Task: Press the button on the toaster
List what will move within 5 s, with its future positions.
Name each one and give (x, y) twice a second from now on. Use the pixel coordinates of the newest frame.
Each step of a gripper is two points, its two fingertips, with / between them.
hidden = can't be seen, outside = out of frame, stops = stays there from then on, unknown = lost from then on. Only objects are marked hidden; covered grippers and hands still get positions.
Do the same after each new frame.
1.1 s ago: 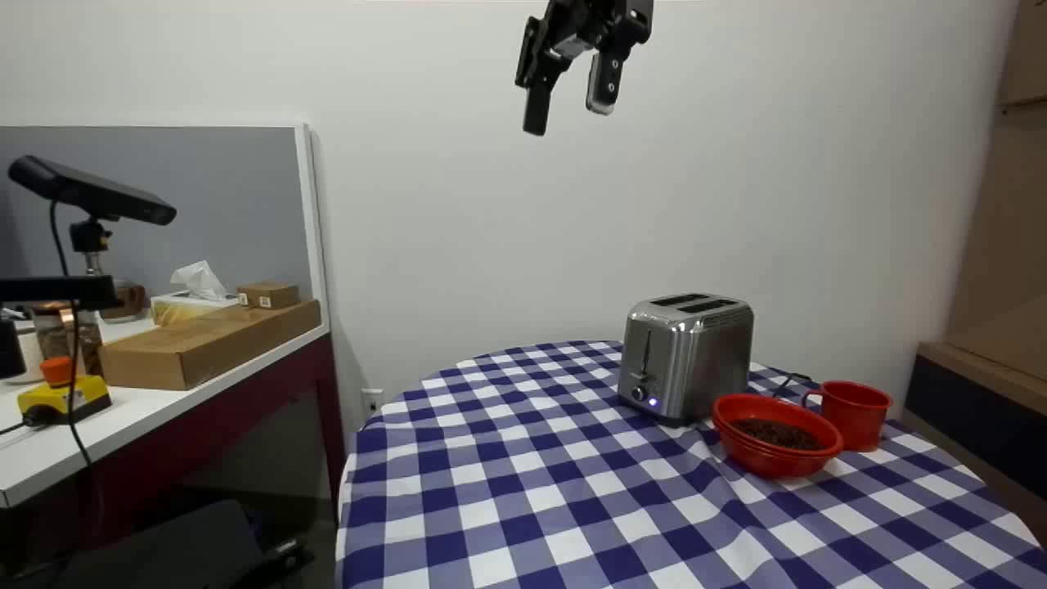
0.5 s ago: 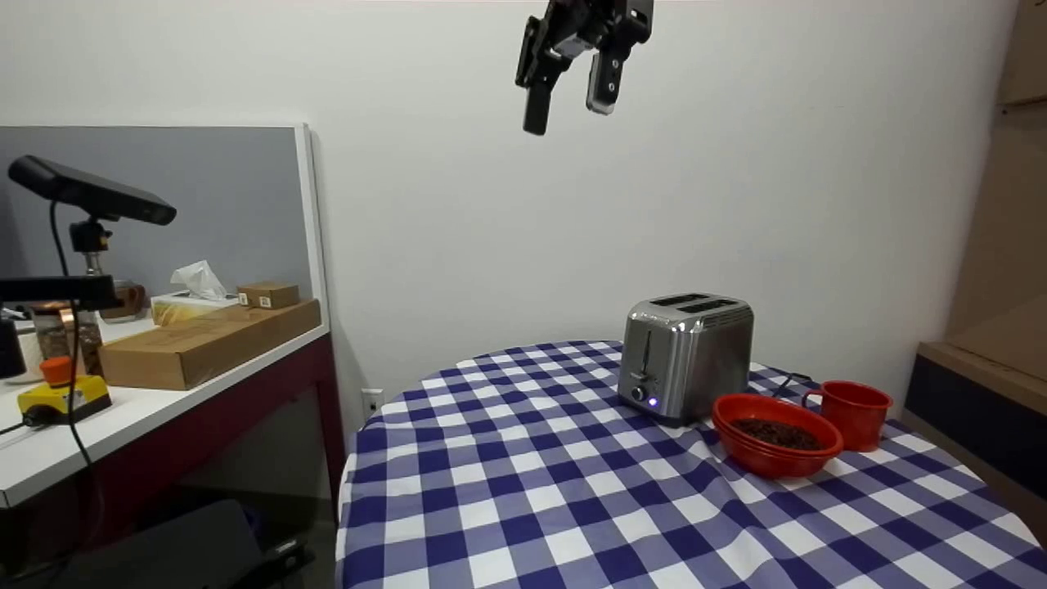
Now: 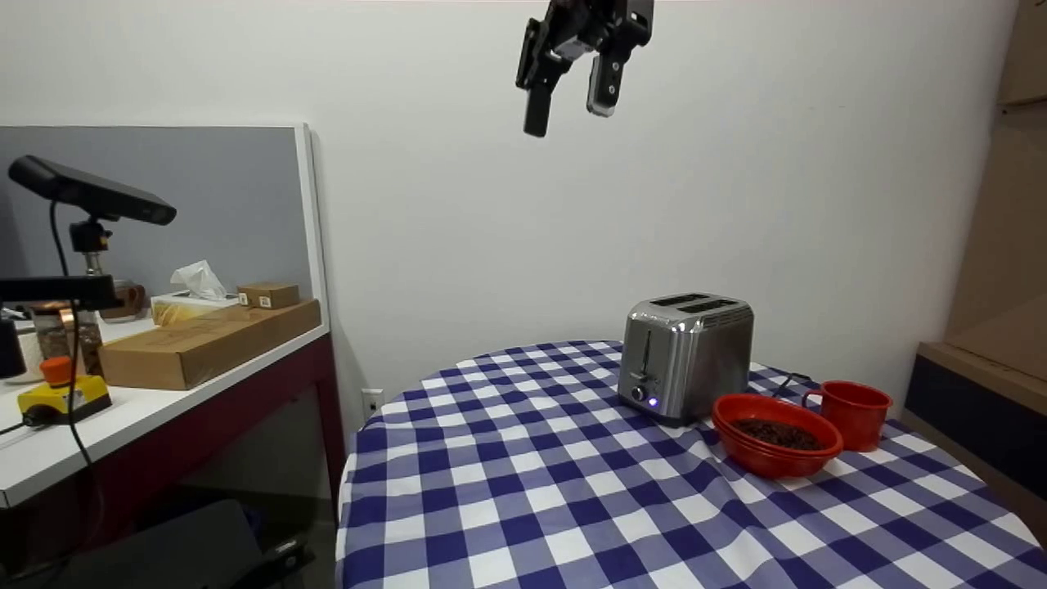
gripper: (600, 116)/(540, 138) (659, 171)/(593, 186) (674, 283)/(612, 281) (686, 359)/(628, 352) (692, 394)/(639, 382) (684, 412)/(633, 401) (683, 421)/(634, 411) (682, 423)/(635, 412) (688, 425)/(642, 412) stops

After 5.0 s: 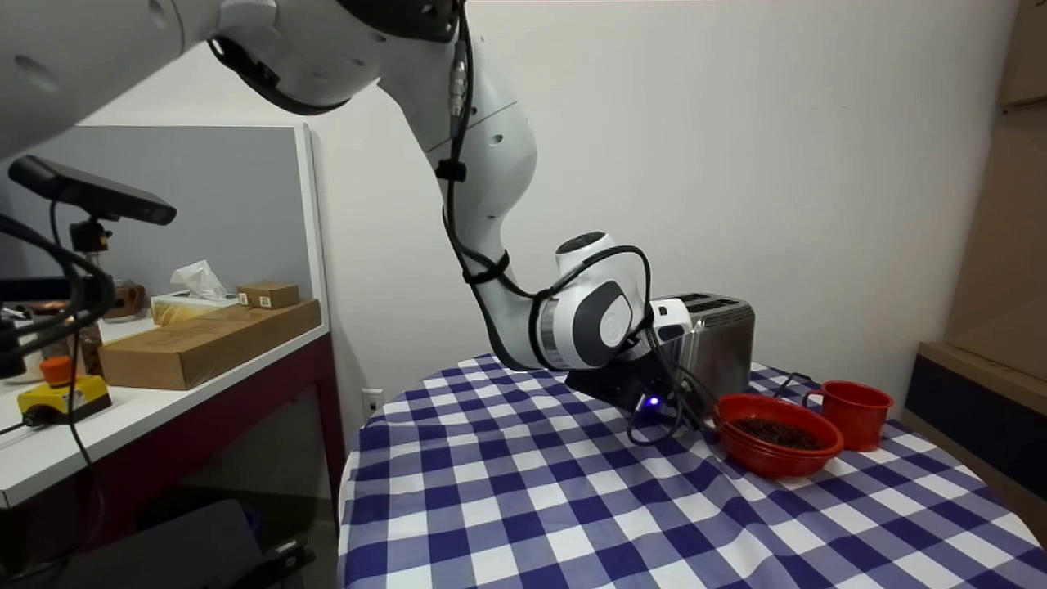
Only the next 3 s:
gripper: (692, 427)/(649, 411) (691, 426)/(650, 409) (684, 430)/(640, 415) (698, 420)/(654, 405) (689, 430)/(645, 415) (647, 420)/(601, 401) (602, 375)/(549, 354)

